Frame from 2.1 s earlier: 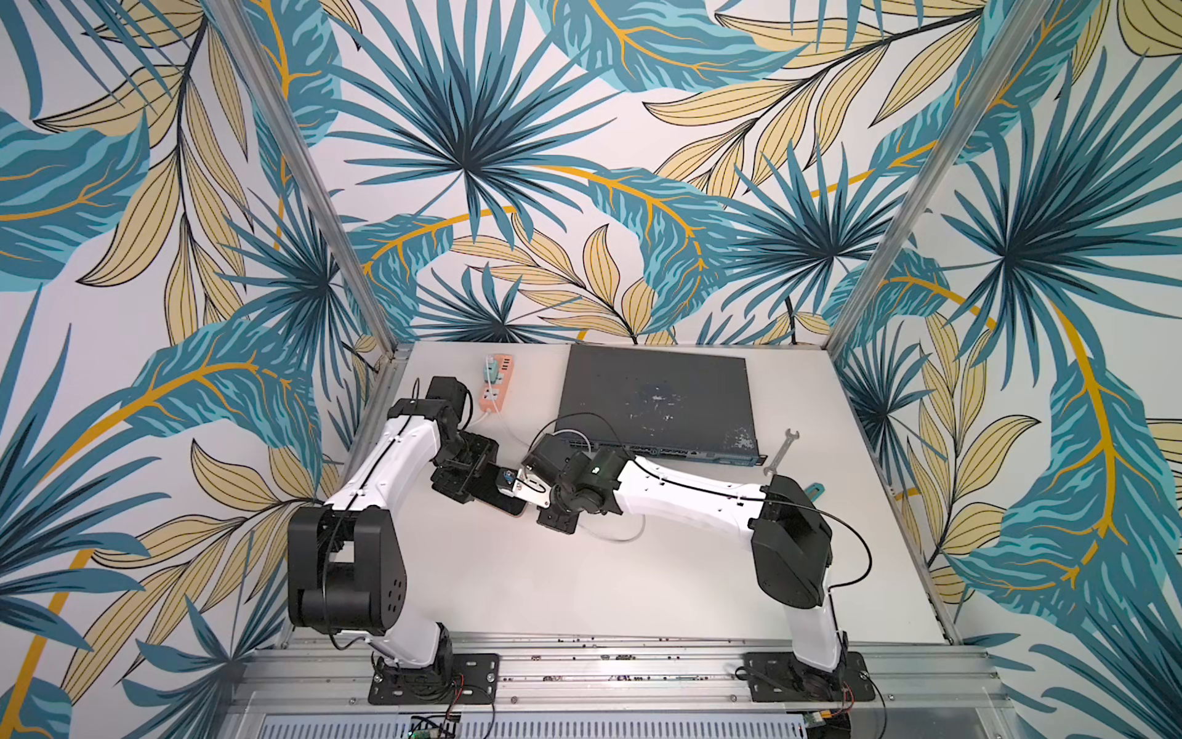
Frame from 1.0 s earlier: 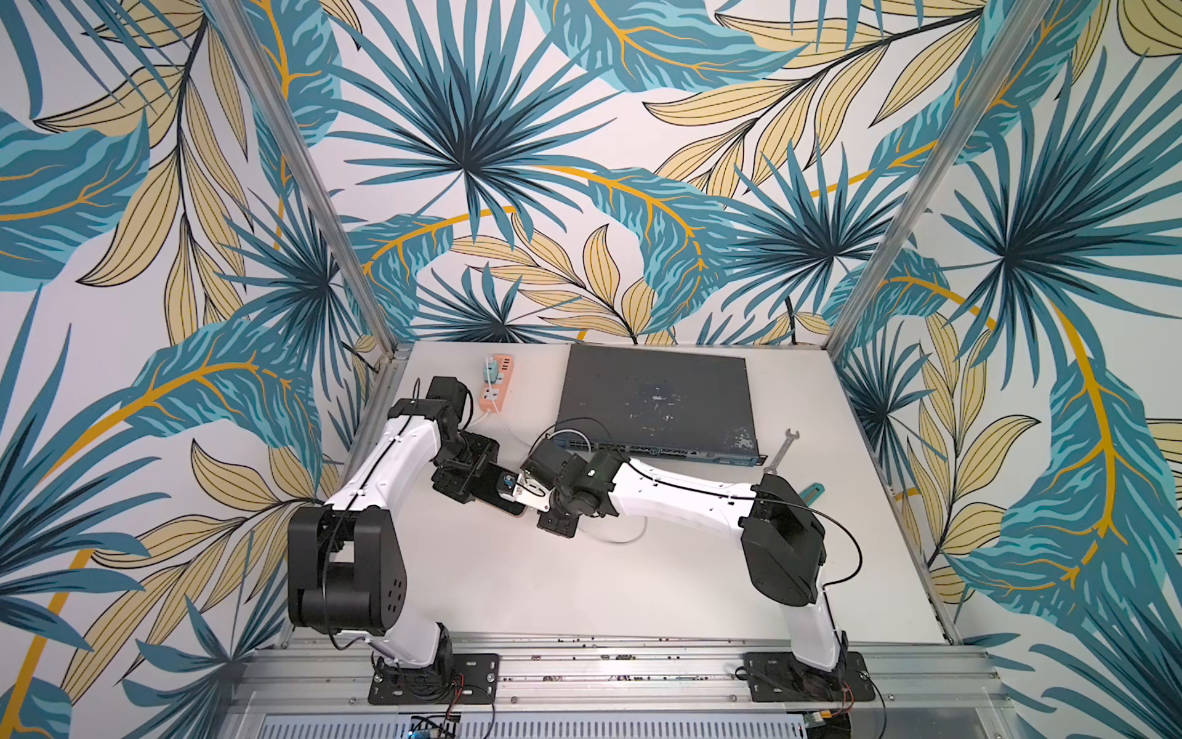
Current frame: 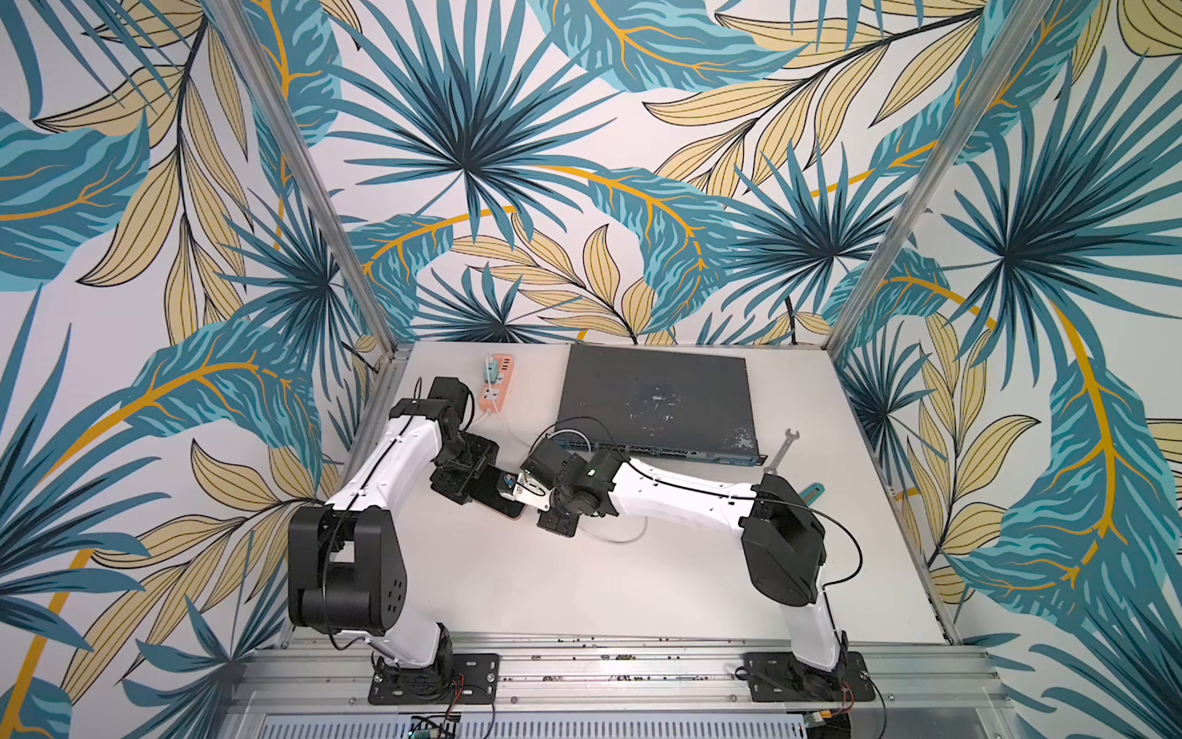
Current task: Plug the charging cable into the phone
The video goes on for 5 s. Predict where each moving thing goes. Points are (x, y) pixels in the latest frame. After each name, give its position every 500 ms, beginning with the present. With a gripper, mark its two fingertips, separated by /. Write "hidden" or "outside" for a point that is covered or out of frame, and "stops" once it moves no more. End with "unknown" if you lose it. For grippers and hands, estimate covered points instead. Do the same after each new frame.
robot's right gripper: (547, 513)/(548, 509) (544, 510)/(545, 506) (543, 509)/(543, 505) (546, 512)/(547, 509) (545, 512)/(547, 509) (545, 510)/(546, 507) (546, 511)/(548, 507) (545, 501)/(547, 497) (546, 497)/(547, 494) (545, 496)/(547, 493) (528, 512)/(549, 466)

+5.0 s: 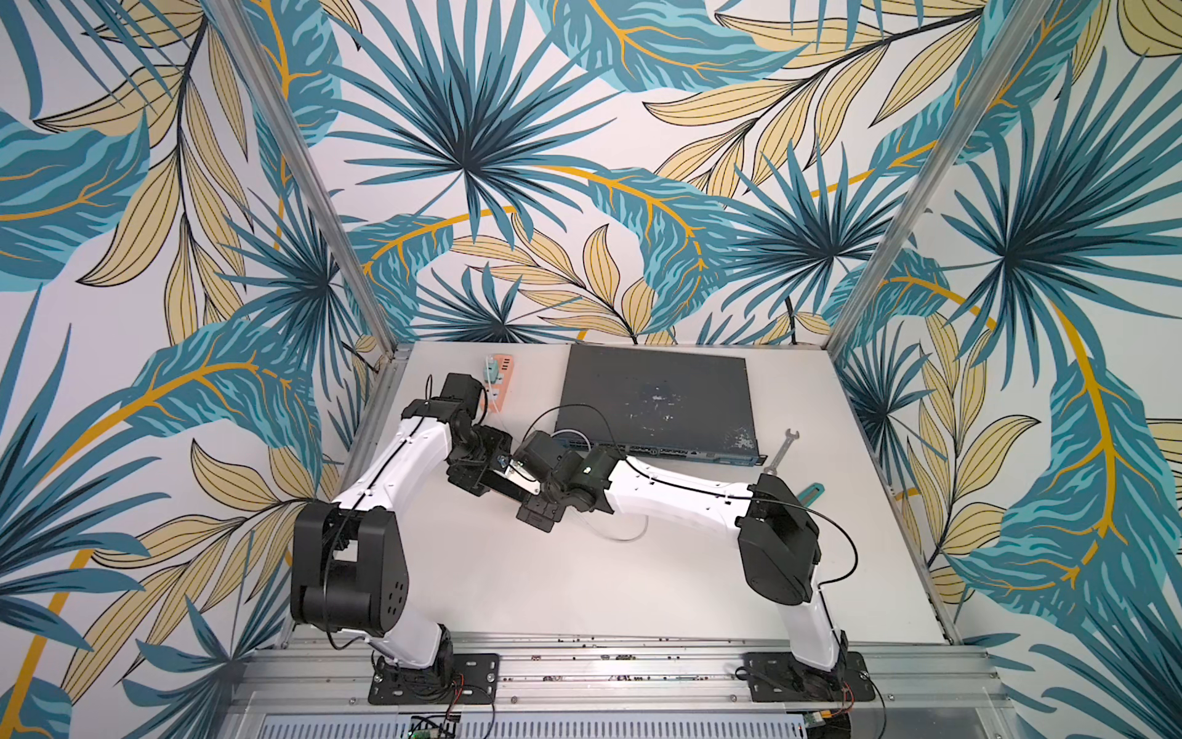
black smartphone: (504, 482) (506, 482) (515, 476) (525, 470) (538, 474) (550, 478) (570, 470) (579, 475) (593, 484) (585, 512) (584, 519)
robot's left gripper: (489, 488)/(507, 454) (490, 490)/(509, 456) (490, 487)/(511, 454) (501, 474)/(525, 445) (510, 481)/(539, 457) (528, 472)/(562, 457) (550, 461)/(586, 451) (562, 463)/(597, 455) (574, 472)/(610, 466) (565, 502)/(600, 494) (561, 510)/(595, 500)
robot's right gripper: (527, 511)/(548, 465) (522, 503)/(544, 457) (570, 415)/(607, 391) (637, 408)/(673, 405) (656, 422)/(690, 426) (670, 418)/(704, 420) (679, 435)/(713, 436) (686, 440)/(719, 442) (696, 446)/(729, 447) (698, 454)/(731, 455) (698, 457)/(731, 456)

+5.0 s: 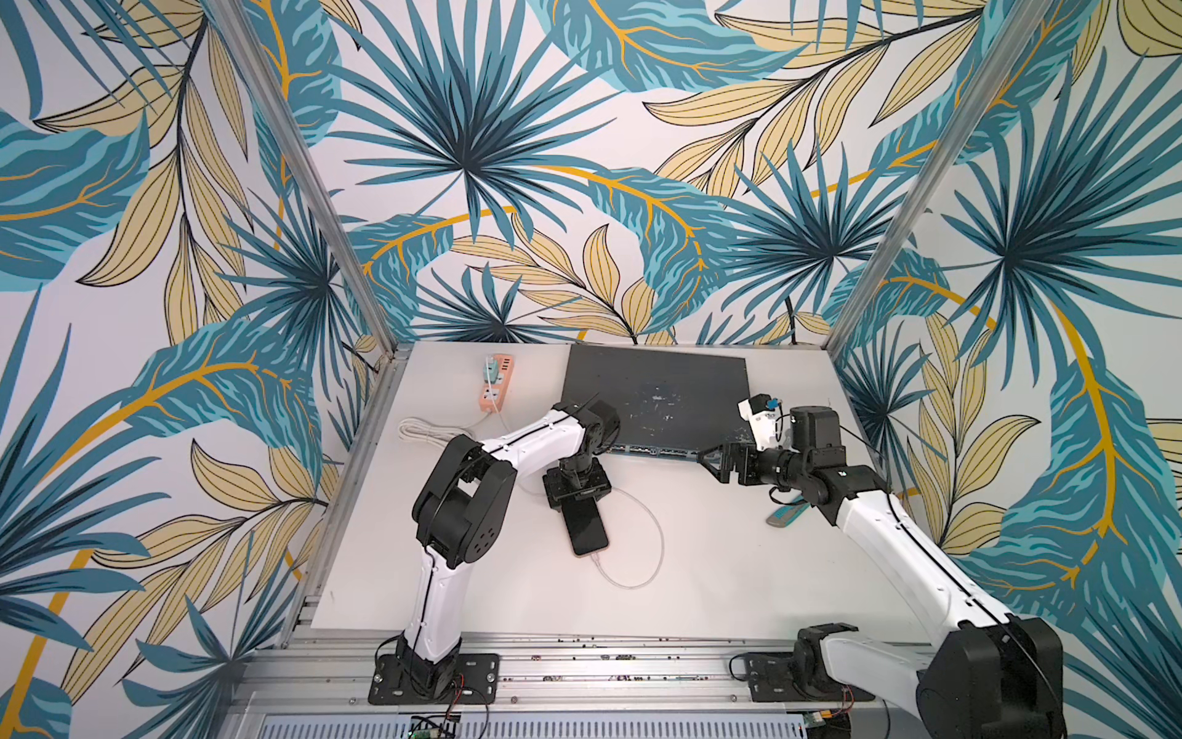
robot's left gripper: (561, 510)/(595, 500) (561, 514)/(595, 504) (563, 514)/(597, 504) (564, 517)/(598, 507) (559, 518)/(602, 505) (557, 518)/(600, 504) (554, 508)/(598, 495) (535, 462)/(583, 453) (456, 434)/(510, 423) (429, 440)/(485, 432) (420, 441)/(473, 433)
robot's right gripper: (698, 457)/(731, 456) (697, 466)/(728, 466) (687, 486)/(712, 487) (686, 488)/(711, 490) (686, 487)/(711, 488) (686, 486)/(711, 488) (686, 475)/(711, 477) (691, 448)/(719, 449) (732, 395)/(765, 399) (769, 400)/(811, 409) (781, 432)/(828, 439)

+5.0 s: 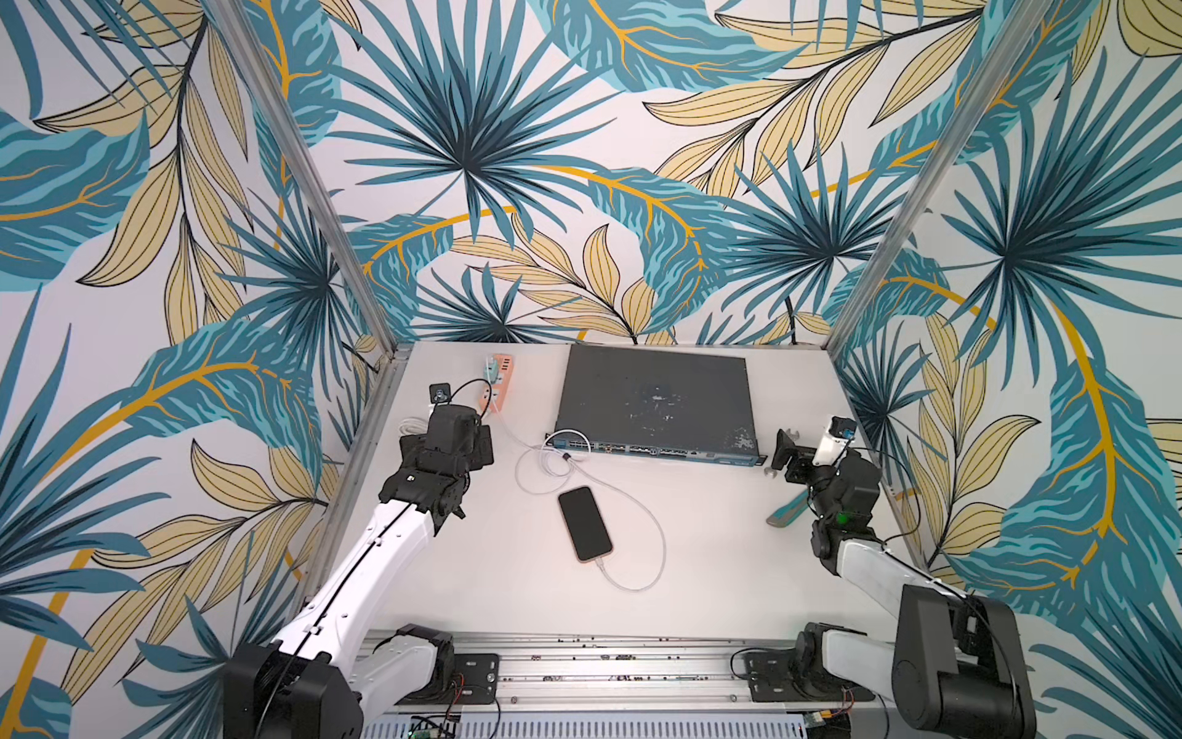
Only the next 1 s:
robot's left gripper: (420, 441)/(473, 433) (408, 453)/(458, 442) (443, 447)/(489, 447)

